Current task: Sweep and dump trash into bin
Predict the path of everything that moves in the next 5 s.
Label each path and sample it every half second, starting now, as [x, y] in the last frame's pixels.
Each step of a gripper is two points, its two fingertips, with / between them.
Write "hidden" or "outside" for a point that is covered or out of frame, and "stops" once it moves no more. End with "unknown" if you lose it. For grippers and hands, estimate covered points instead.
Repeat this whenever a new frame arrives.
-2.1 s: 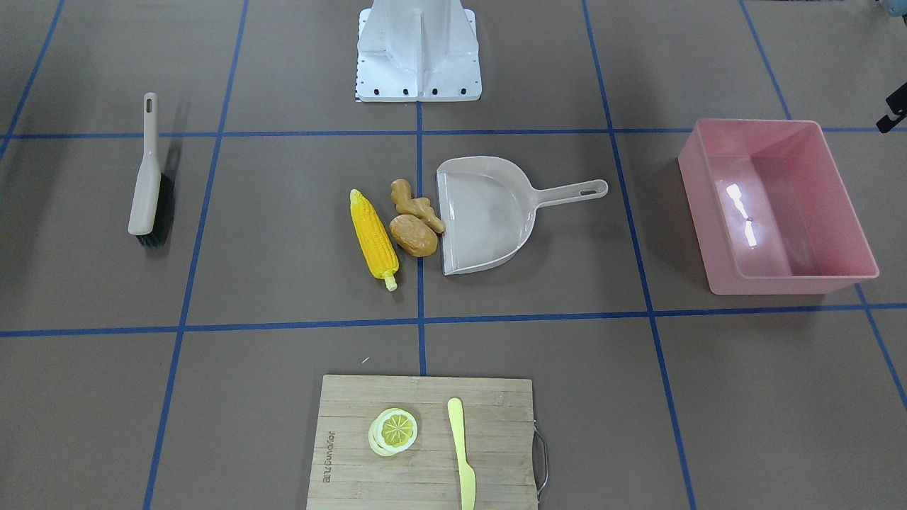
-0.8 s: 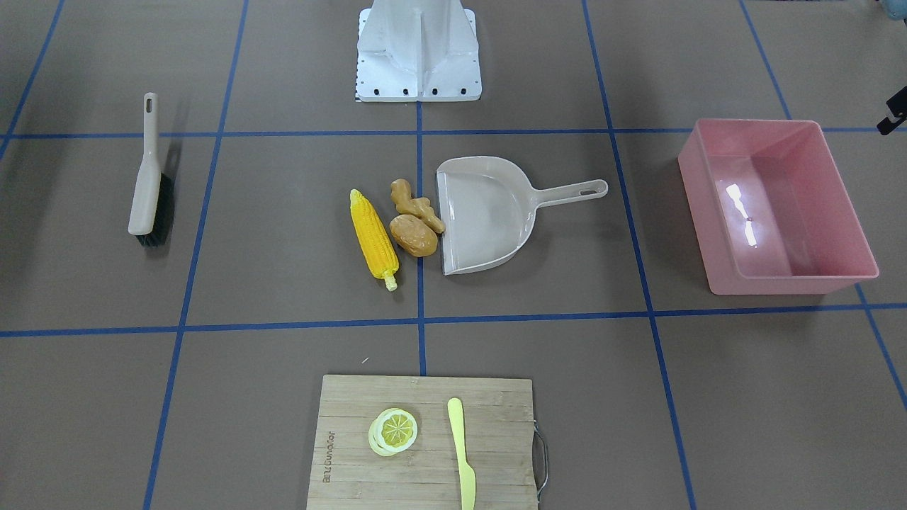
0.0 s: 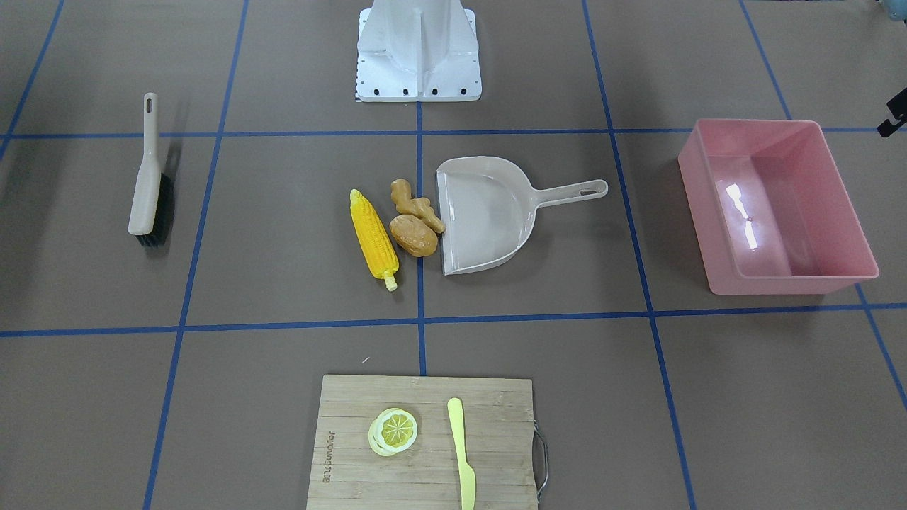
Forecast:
robot's left gripper: outside/[880, 134] [906, 153]/[854, 144] [802, 161]/[755, 134] [707, 148]/[673, 108] [683, 157]/[656, 114] [688, 168]/[660, 127] [644, 165]/[624, 124] [598, 183]/[587, 142] [587, 206]/[575, 169] [575, 215]/[564, 176] [570, 218]/[559, 179]
robot's right gripper: outside outside [30, 183]/outside [130, 164]/[75, 170] [159, 139]/[108, 145] [181, 133]/[132, 137] [171, 128]/[123, 132] [169, 138]/[128, 140] [175, 141]/[139, 144] [173, 140]/[144, 142] [168, 138]/[154, 140]

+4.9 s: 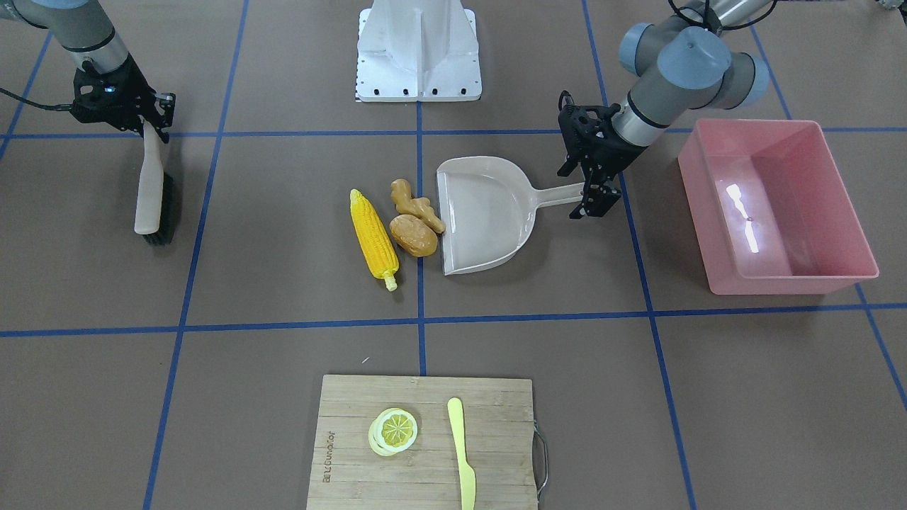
white brush with black bristles: [153, 186] [171, 197] [189, 208] [221, 216] [267, 221] [312, 225] [329, 222] [345, 219] [357, 212] [369, 206] [382, 200]
yellow corn cob: [374, 238] [374, 238] [374, 238] [374, 238] [374, 238] [374, 238] [375, 238] [376, 238] [385, 237] [395, 236] [406, 235]
brown potato: [414, 235] [414, 235] [414, 235] [414, 235] [414, 235] [414, 235] [414, 235] [414, 235] [420, 235] [425, 234] [434, 233]
ginger root: [415, 205] [415, 205] [415, 205] [415, 205] [415, 205] [415, 205] [415, 205] [416, 205] [421, 203] [426, 200] [432, 197]
robot's right gripper: [166, 140]/[152, 142] [169, 135]/[156, 137] [196, 152]/[182, 154] [233, 176]/[219, 179] [276, 179]/[262, 182] [313, 174]/[299, 176] [329, 167]/[316, 168] [347, 171]/[334, 172] [358, 170]/[345, 171] [370, 161]/[357, 162] [388, 154]/[375, 155]

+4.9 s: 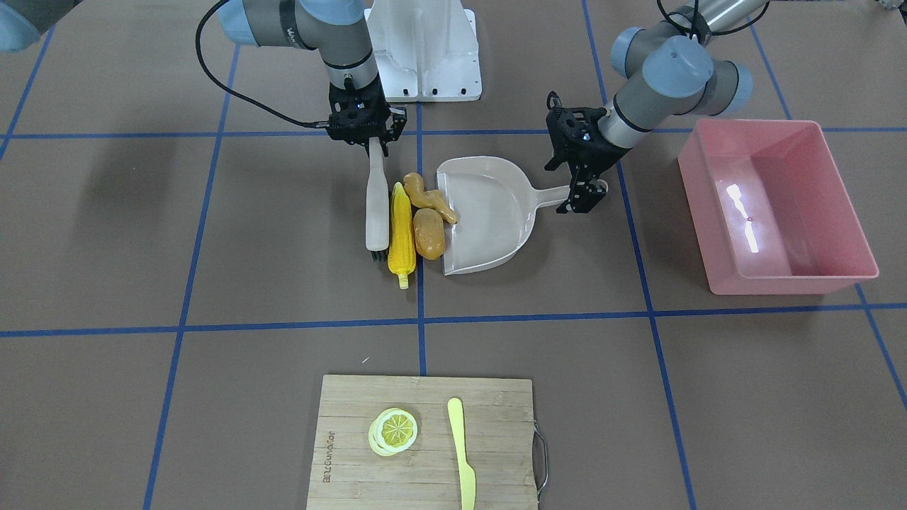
white brush with black bristles: [377, 201] [392, 199] [410, 201] [429, 203] [442, 204] [453, 203] [455, 204] [445, 206] [433, 211] [419, 218] [405, 221]
yellow corn cob: [401, 235] [416, 234] [435, 235] [453, 236] [467, 237] [478, 237] stops
brown potato: [429, 234] [445, 231] [469, 230] [493, 230] [504, 231] stops
ginger root: [429, 198] [438, 195] [458, 190] [479, 186] [491, 188] [498, 193] stops
robot's right gripper: [382, 156]/[370, 157] [398, 153]/[386, 154] [412, 157]/[400, 159] [431, 160]/[419, 163] [455, 161]/[443, 163] [465, 158]/[453, 160] [468, 158]/[456, 161] [457, 163]/[445, 165] [441, 166]/[429, 169] [427, 175]/[414, 178] [409, 178]/[396, 181]

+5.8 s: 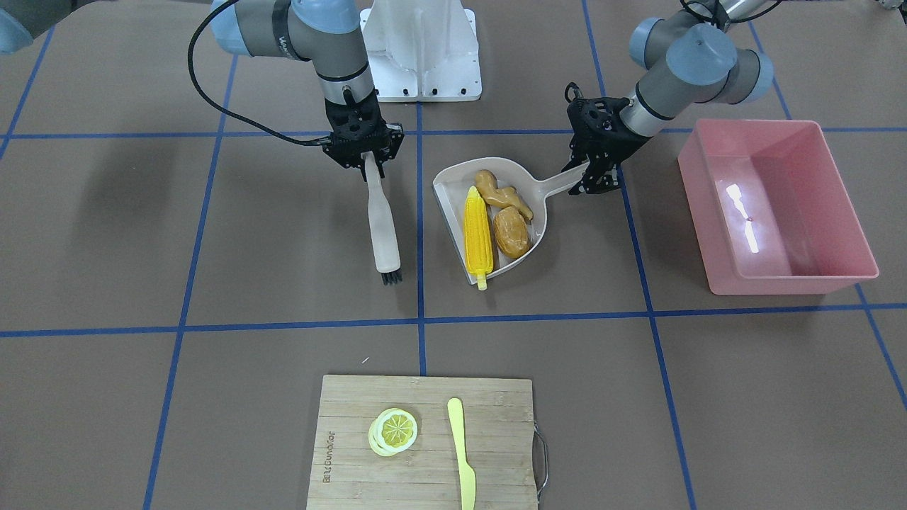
white brush with black bristles: [381, 224] [372, 219] [363, 214] [349, 205] [344, 193] [357, 179] [373, 179] [392, 183] [403, 186] [414, 189] [424, 191]
yellow corn cob: [478, 237] [454, 218] [430, 199] [417, 190] [417, 190] [418, 190] [428, 190] [441, 191] [448, 191] [453, 191] [458, 191]
brown potato: [510, 232] [497, 225] [483, 218] stops
robot's right gripper: [382, 178]/[369, 180] [368, 176]/[355, 179] [362, 175]/[349, 177] [345, 158]/[331, 160] [340, 147]/[326, 148] [358, 132]/[345, 132] [386, 135]/[374, 136] [400, 140]/[387, 141] [411, 142]/[399, 143] [425, 149]/[413, 150] [432, 148]/[420, 149]

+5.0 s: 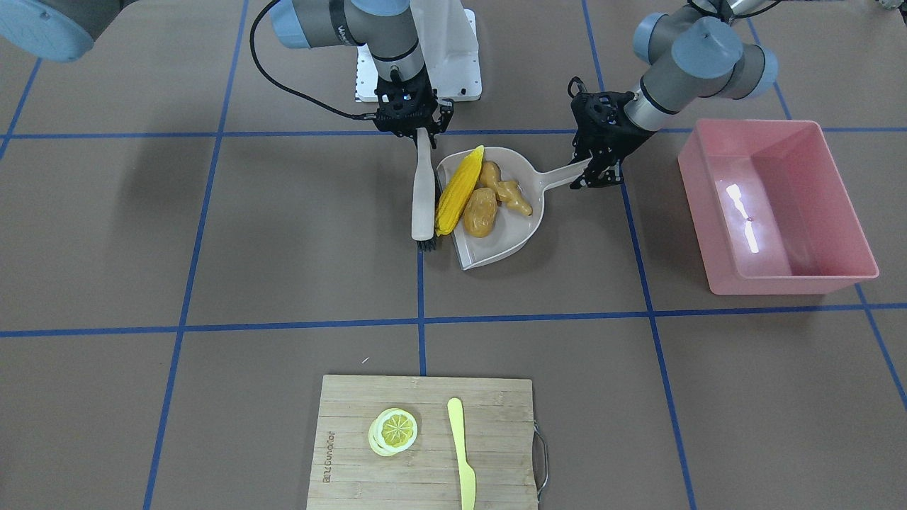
white brush with black bristles: [424, 191] [430, 189] [434, 189] [437, 189] [440, 190] [427, 183] [412, 175] [394, 165] [350, 134] [287, 132] [223, 131]
white dustpan: [502, 203] [498, 203] [494, 199] [490, 196] [487, 192] [481, 188] [476, 184] [469, 179] [451, 162] [521, 165] [595, 169]
yellow corn cob: [458, 191] [462, 189] [463, 187] [465, 185] [466, 183] [459, 183] [451, 184] [443, 183] [429, 166] [501, 170] [577, 174]
brown potato: [480, 213] [483, 214] [485, 213] [488, 213] [490, 213] [487, 209] [484, 205] [480, 200] [467, 186] [544, 188] [625, 191]
ginger root: [505, 190] [503, 190] [501, 187] [498, 184] [495, 180] [487, 173] [478, 166] [468, 158] [455, 142] [521, 146] [589, 150]
robot's left gripper: [571, 188]/[566, 174] [567, 188]/[562, 173] [566, 187]/[561, 173] [563, 184]/[558, 169] [557, 180]/[552, 166] [548, 175]/[544, 159] [544, 172]/[540, 157] [540, 169]/[535, 153] [529, 157]/[525, 141] [556, 151]/[551, 135] [652, 150]/[641, 135]
robot's right gripper: [432, 148]/[420, 149] [440, 145]/[428, 146] [445, 144]/[432, 145] [455, 141]/[443, 143] [456, 142]/[444, 143] [448, 147]/[436, 149] [436, 144]/[424, 145] [412, 113]/[399, 115] [376, 79]/[362, 80] [325, 52]/[310, 53] [248, 59]/[231, 60]

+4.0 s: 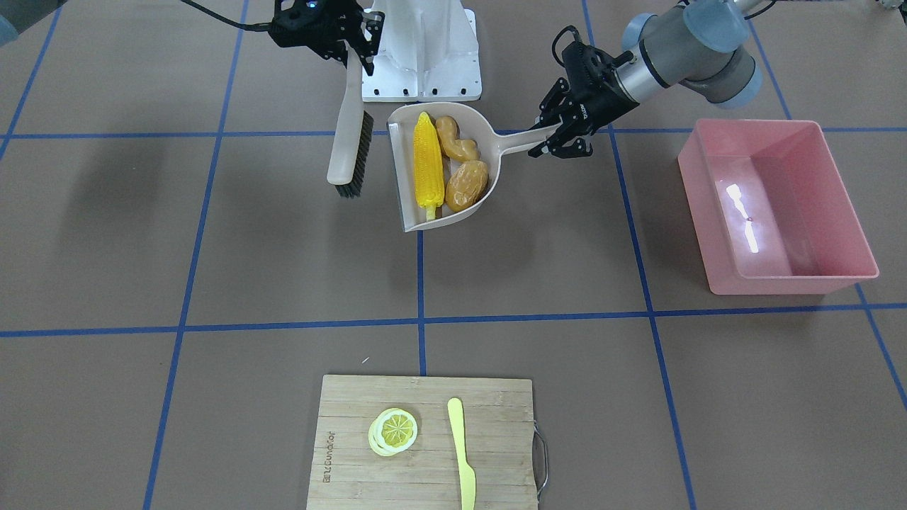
white brush with black bristles: [349, 133] [285, 132] [221, 131] [182, 157] [149, 190] [125, 219] [123, 236] [120, 253] [121, 260] stops
white dustpan: [451, 162] [524, 165] [598, 169] [678, 164] [760, 157] [818, 149] [815, 141] [811, 133] [816, 126] [820, 121] [829, 119]
yellow corn cob: [428, 166] [504, 170] [580, 175] [664, 173] [750, 170] [800, 173] [765, 195] [729, 217] [721, 223] stops
brown potato: [466, 186] [547, 188] [629, 191] [711, 180] [793, 165] [848, 155] [837, 157] [826, 158] [816, 153] [814, 149] [795, 170]
ginger root: [455, 142] [523, 146] [592, 151] [665, 146] [740, 138] [791, 133] [780, 134] [770, 134] [770, 128] [773, 124] [768, 143]
robot's left gripper: [529, 157]/[525, 141] [559, 151]/[553, 135] [657, 150]/[646, 134] [785, 131]/[768, 119] [849, 101]/[830, 91] [859, 89]/[842, 80] [857, 76]/[840, 67] [862, 66]/[845, 57] [871, 57]/[853, 48] [880, 51]/[862, 42] [900, 45]/[881, 36]
robot's right gripper: [375, 78]/[361, 79] [322, 51]/[307, 52] [245, 60]/[229, 61] [183, 81]/[166, 82] [153, 122]/[136, 124] [134, 172]/[118, 172] [134, 197]/[119, 197] [140, 198]/[125, 199] [144, 198]/[129, 199] [147, 204]/[133, 204] [159, 202]/[121, 202]

